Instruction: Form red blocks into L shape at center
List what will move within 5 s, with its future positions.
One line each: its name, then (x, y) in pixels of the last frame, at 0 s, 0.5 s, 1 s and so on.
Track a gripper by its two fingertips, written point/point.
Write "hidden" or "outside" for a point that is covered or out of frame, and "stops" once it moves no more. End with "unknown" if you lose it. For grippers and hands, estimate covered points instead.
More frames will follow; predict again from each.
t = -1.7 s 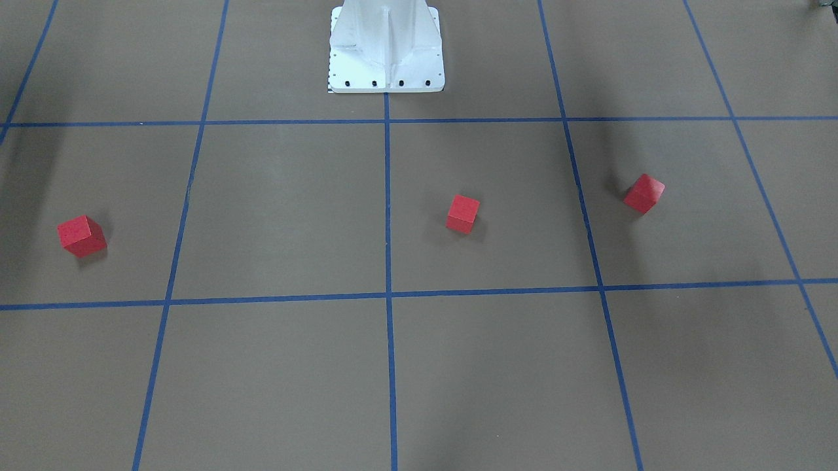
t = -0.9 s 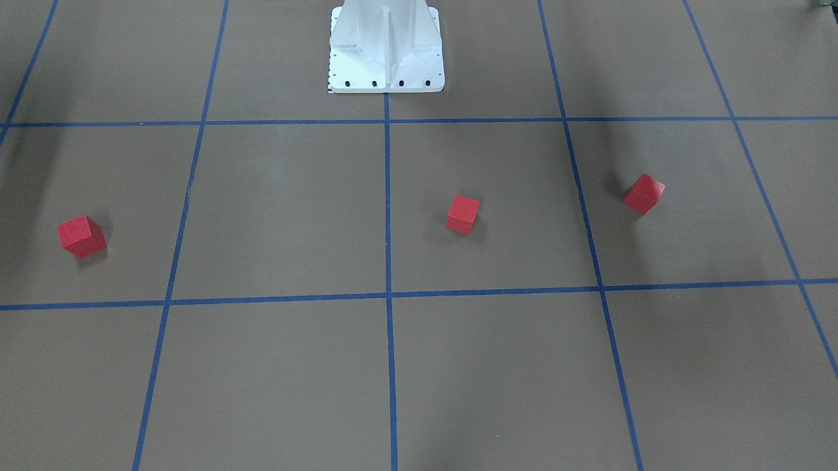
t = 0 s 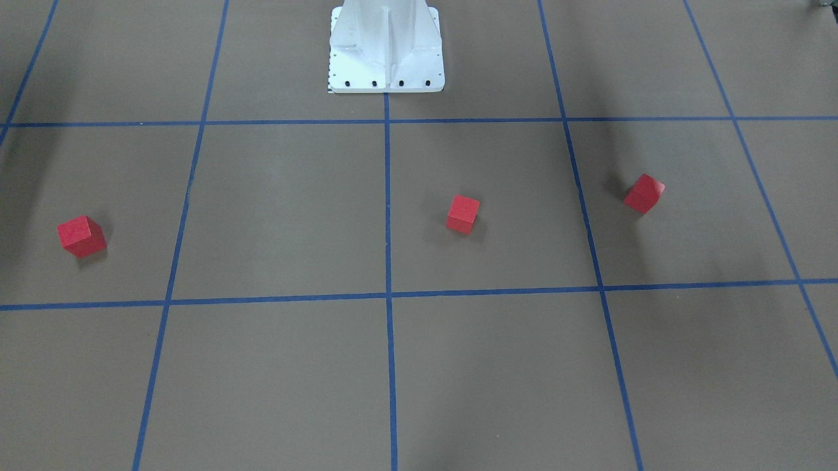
red block: (81, 235) (81, 235) (81, 235) (81, 235) (81, 235) (81, 235) (81, 235) (81, 235) (82, 235) (112, 228) (182, 211)
robot's right gripper: outside outside outside (3, 205)/outside (71, 216)/(18, 229) (87, 220)/(35, 241) (101, 223)/(52, 244) (106, 228)/(59, 248) (99, 235)/(71, 247) (105, 224)/(74, 236) (171, 211)/(141, 220)

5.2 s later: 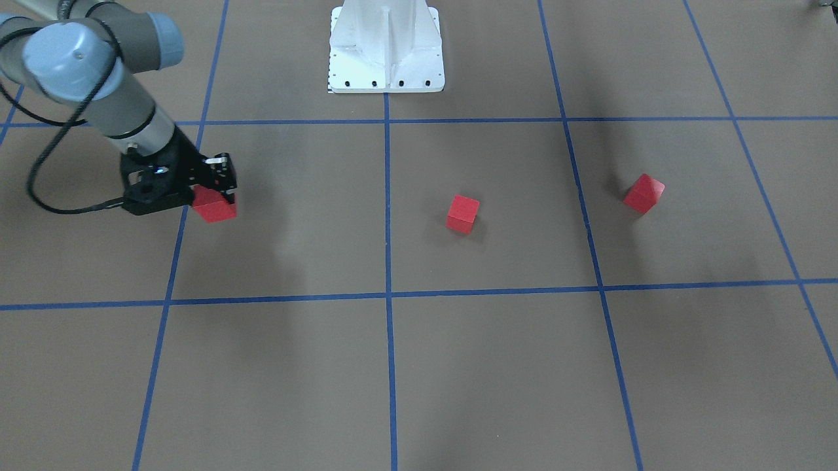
red block: (213, 203) (283, 202) (353, 202) (386, 202) stops
robot's left gripper: outside outside outside outside outside outside outside outside outside outside outside/(806, 167)
robot's right gripper: (229, 202)/(200, 209) (347, 191)/(318, 194) (391, 205)/(364, 205) (400, 208)/(374, 208) (404, 208)/(378, 208) (404, 210)/(378, 211) (403, 211)/(377, 211) (404, 211)/(374, 211) (407, 210)/(371, 210) (409, 204)/(362, 204) (326, 195)/(275, 196)

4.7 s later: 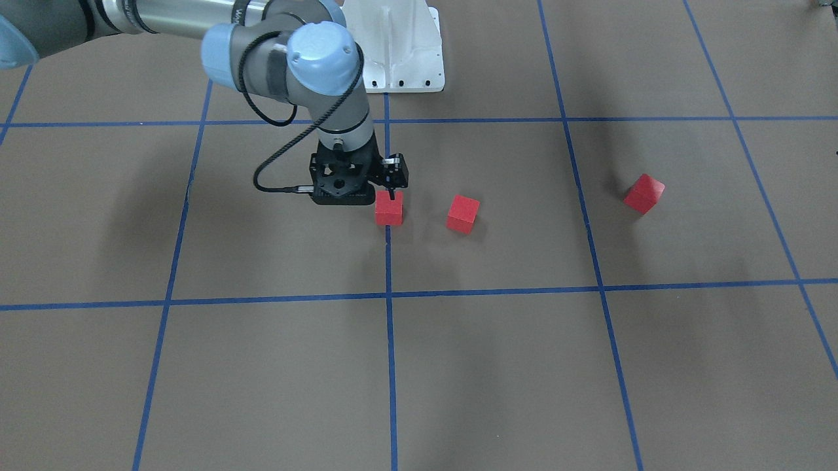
red block: (462, 215) (462, 215) (462, 215) (462, 215) (462, 215) (462, 215) (462, 214) (463, 213) (463, 212) (432, 224) (406, 232)
robot's left gripper: outside (804, 181)/(764, 174) (671, 196)/(630, 181) (549, 196)/(508, 176) (500, 202)/(458, 183) (485, 215)/(444, 197) (482, 223)/(442, 206) (481, 225)/(445, 209) (474, 220)/(450, 210) (454, 225)/(427, 219) (415, 239)/(387, 238)
robot's right gripper: (391, 198)/(342, 198) (277, 200)/(225, 201) (181, 208)/(127, 209) (132, 209)/(76, 211) stops

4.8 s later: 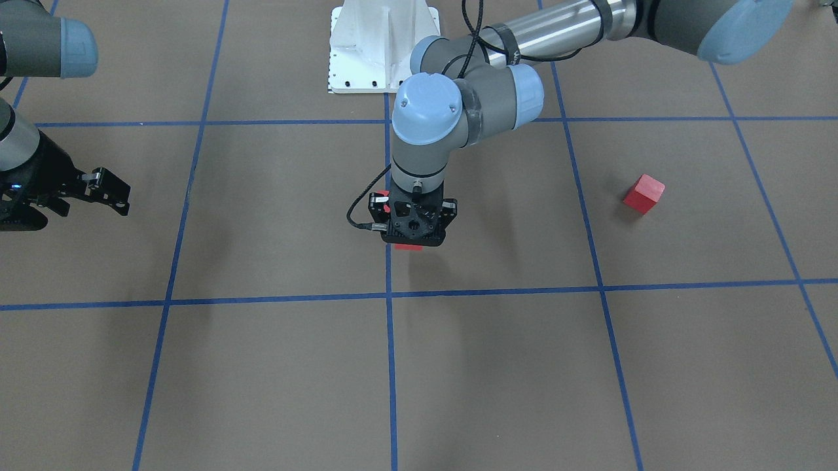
red block: (410, 233) (400, 232) (390, 230) stops
robot's left gripper: (424, 236)/(396, 234) (406, 239)/(378, 239) (401, 235)/(374, 235) stops

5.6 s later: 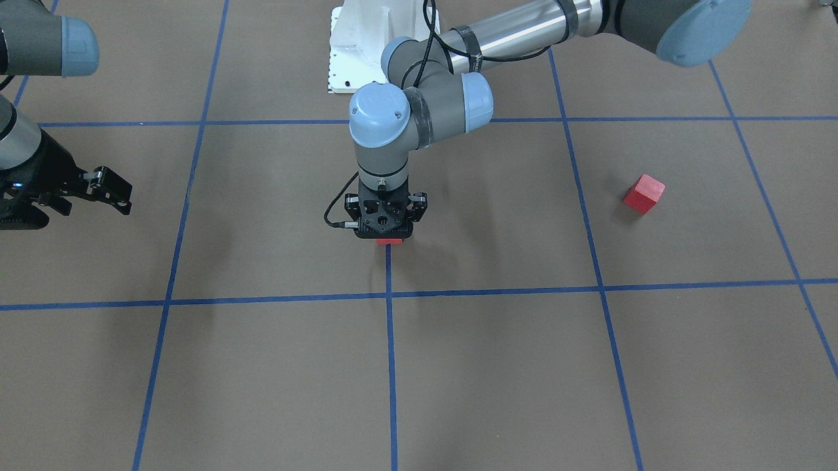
robot's left gripper: (401, 231)/(374, 231) (401, 231)/(374, 231) (401, 231)/(375, 231) (404, 232)/(371, 231) (408, 231)/(362, 230) (446, 201)/(397, 197) (600, 182)/(552, 176) (709, 177)/(667, 186) (691, 185)/(667, 211) (675, 188)/(654, 216) (672, 187)/(651, 216)

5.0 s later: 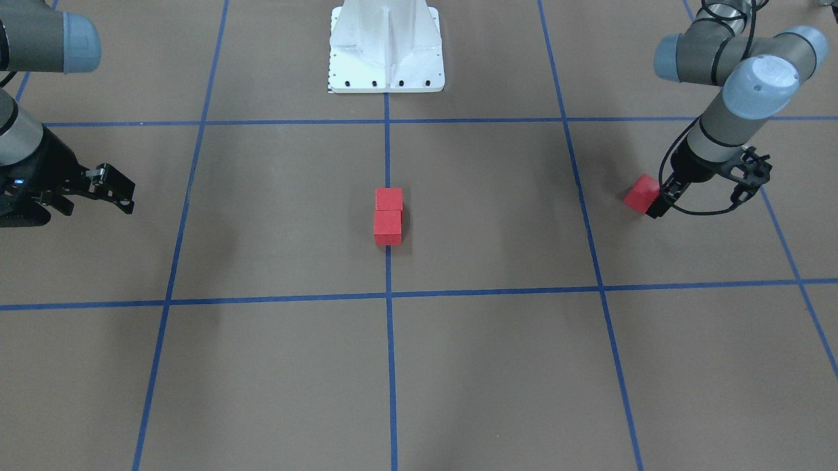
red block: (643, 194) (643, 194) (643, 194) (628, 197) (580, 208) (532, 220) (496, 224) (467, 224) (437, 224) (429, 225) (423, 227)
robot's left gripper: (672, 188)/(651, 216) (669, 185)/(647, 213) (668, 182)/(646, 211) (656, 184)/(639, 208) (621, 191)/(609, 208) (553, 209)/(543, 230) (488, 230)/(481, 254) (452, 220)/(448, 244) (438, 215)/(436, 239) (422, 218)/(421, 242) (422, 221)/(420, 245)

